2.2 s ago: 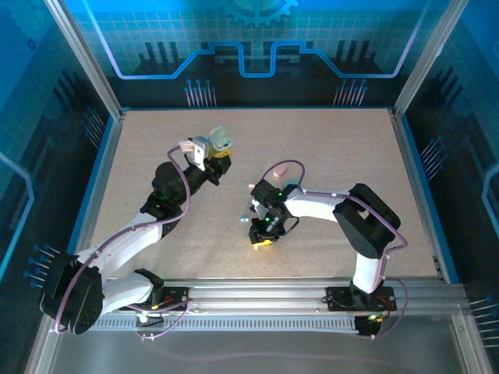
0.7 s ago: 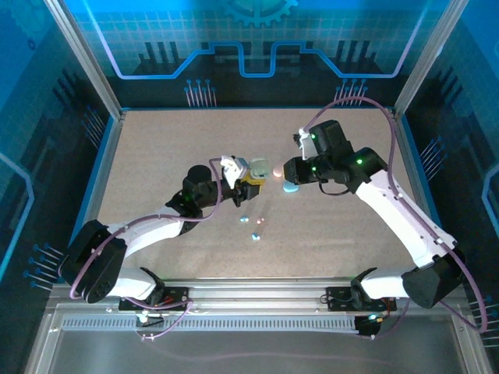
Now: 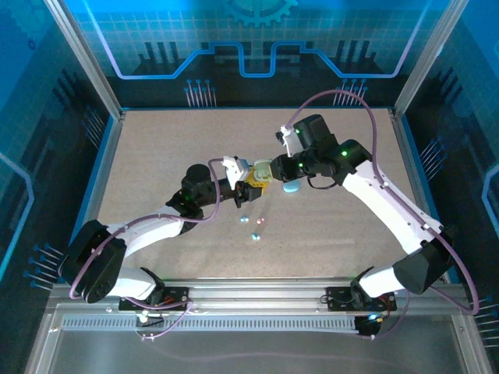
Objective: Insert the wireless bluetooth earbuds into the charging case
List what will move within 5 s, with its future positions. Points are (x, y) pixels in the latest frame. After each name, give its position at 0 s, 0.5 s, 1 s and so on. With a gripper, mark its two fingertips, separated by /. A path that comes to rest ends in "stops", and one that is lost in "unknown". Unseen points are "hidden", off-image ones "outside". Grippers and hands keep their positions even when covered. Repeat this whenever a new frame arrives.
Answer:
green charging case: (264, 170) (264, 171) (264, 171) (264, 169) (266, 170) (264, 171) (264, 170) (262, 166) (279, 161) (293, 158) (295, 163)
robot's left gripper: (263, 174)/(267, 182) (263, 174)/(267, 182) (263, 174)/(267, 182) (264, 172)/(268, 181) (265, 172)/(269, 182) (264, 171)/(268, 180) (264, 169)/(268, 178) (263, 165)/(268, 174) (259, 160)/(271, 180) (240, 154)/(260, 176) (229, 160)/(250, 176)
robot's right gripper: (273, 170)/(277, 169) (268, 174)/(273, 172) (268, 175)/(275, 172) (267, 174)/(276, 171) (280, 146)/(290, 148) (264, 156)/(273, 159) (265, 170)/(272, 174) (266, 167)/(268, 171) (279, 159)/(282, 163) (295, 157)/(298, 160) (295, 159)/(300, 164)

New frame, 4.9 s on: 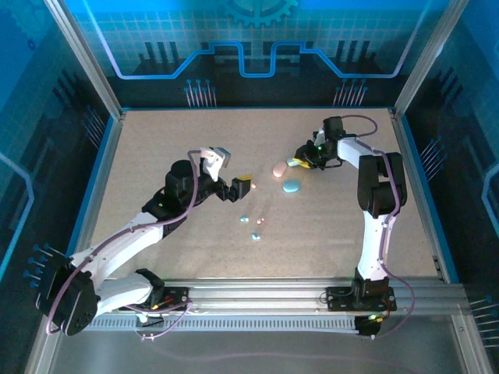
blue charging case: (291, 185) (291, 185) (291, 185) (291, 185) (286, 192) (285, 193) (282, 196) (280, 199) hidden (280, 173) (275, 161)
robot's left gripper: (229, 159)/(250, 175) (231, 158)/(252, 174) (231, 157)/(252, 172) (231, 157)/(252, 171) (231, 157)/(252, 171) (230, 156)/(251, 170) (229, 156)/(251, 170) (229, 156)/(251, 170) (229, 156)/(251, 169) (215, 150)/(234, 152) (256, 151)/(266, 156)
robot's right gripper: (295, 159)/(299, 163) (297, 164)/(307, 169) (294, 163)/(304, 167) (289, 176)/(299, 178) (283, 185)/(293, 187) (280, 179)/(291, 180) (277, 192)/(287, 195) (273, 200)/(287, 199) (276, 202)/(288, 198) (277, 181)/(286, 176) (275, 169)/(282, 159)

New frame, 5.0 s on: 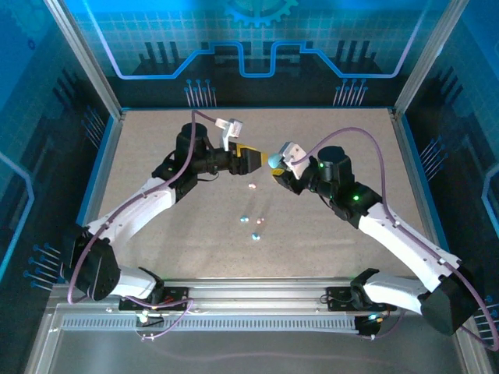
blue charging case: (275, 161) (274, 163) (274, 164) (273, 165) (273, 165) (272, 164) (263, 170) (261, 176) stops
robot's left gripper: (256, 151)/(266, 156) (262, 157)/(270, 160) (266, 160)/(274, 164) (270, 160)/(273, 161) (269, 158)/(272, 159) (267, 157)/(273, 159) (260, 165)/(264, 180) (261, 172)/(263, 185) stops
robot's right gripper: (275, 169)/(282, 159) (273, 171)/(279, 161) (271, 172)/(277, 162) (271, 176)/(280, 162) (272, 171)/(281, 159) (272, 170)/(278, 161) (267, 176)/(269, 168) (267, 184)/(268, 177) (268, 185)/(268, 178) (268, 185)/(268, 177) (271, 181)/(272, 170)

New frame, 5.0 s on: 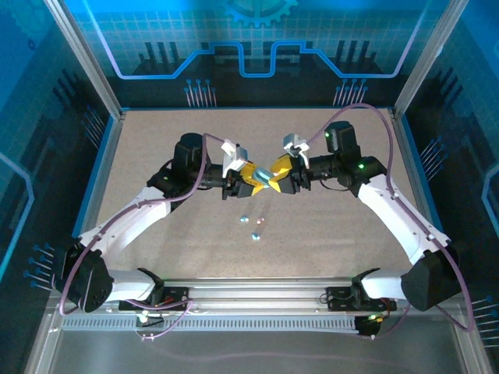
blue charging case: (264, 177) (264, 175) (264, 175) (261, 178) (261, 179) (261, 179) (262, 177) (262, 175) (258, 170) (256, 166) (257, 166)
robot's left gripper: (261, 175)/(262, 184) (261, 176)/(262, 185) (262, 176)/(263, 185) (262, 174)/(265, 192) (262, 178)/(265, 196) (264, 178)/(266, 193) (263, 180)/(265, 193) (264, 181)/(265, 191) (262, 174)/(265, 183) (258, 165)/(262, 173) (259, 168)/(262, 177)
robot's right gripper: (271, 181)/(272, 170) (270, 172)/(273, 162) (268, 170)/(269, 166) (265, 173)/(265, 170) (265, 172)/(266, 170) (265, 172)/(266, 169) (265, 172)/(266, 169) (265, 173)/(267, 167) (278, 152)/(287, 142) (271, 170)/(278, 158) (265, 174)/(272, 160)

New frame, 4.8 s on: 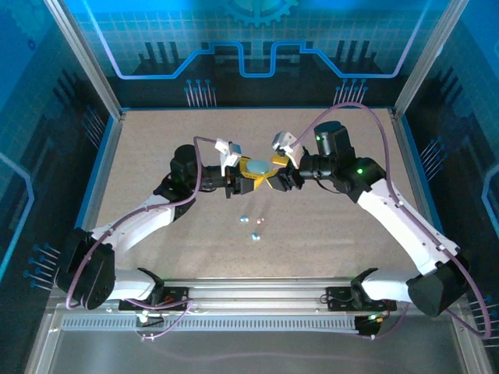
blue charging case: (257, 167) (257, 164) (257, 162) (257, 160) (250, 159) (239, 158) stops
robot's left gripper: (260, 168)/(263, 177) (260, 170)/(262, 179) (260, 171)/(262, 180) (259, 164)/(262, 174) (252, 161)/(255, 170) (243, 160)/(247, 170) stops
robot's right gripper: (266, 176)/(272, 161) (266, 168)/(273, 155) (264, 159)/(271, 148) (273, 156)/(282, 144) (288, 169)/(297, 170) (260, 219)/(268, 218) (249, 233)/(256, 230) (248, 234)/(255, 230) (252, 236)/(257, 233) stops

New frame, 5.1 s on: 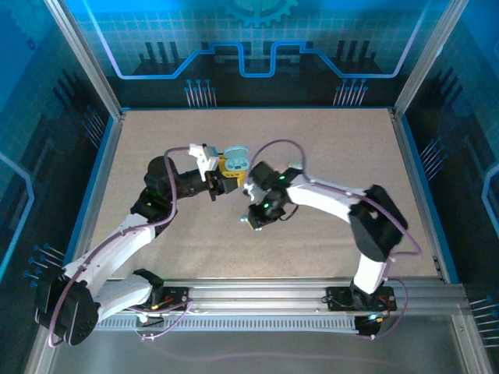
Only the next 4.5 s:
blue charging case: (236, 159) (241, 156) (247, 160) (253, 163) stops
blue earbud: (257, 228) (276, 186) (275, 177) (274, 172) (271, 168) (265, 169) (263, 170) stops
robot's left gripper: (240, 161)/(244, 171) (244, 159)/(249, 168) (249, 164)/(254, 172) (256, 170)/(261, 179) (259, 170)/(263, 178) stops
robot's right gripper: (254, 226)/(258, 224) (274, 181)/(275, 183) (274, 171)/(275, 173) (276, 160)/(276, 163) (270, 161)/(271, 163) (263, 164)/(264, 165) (262, 165)/(264, 166) (260, 165)/(263, 166) (261, 164)/(265, 165) (265, 161)/(271, 162)

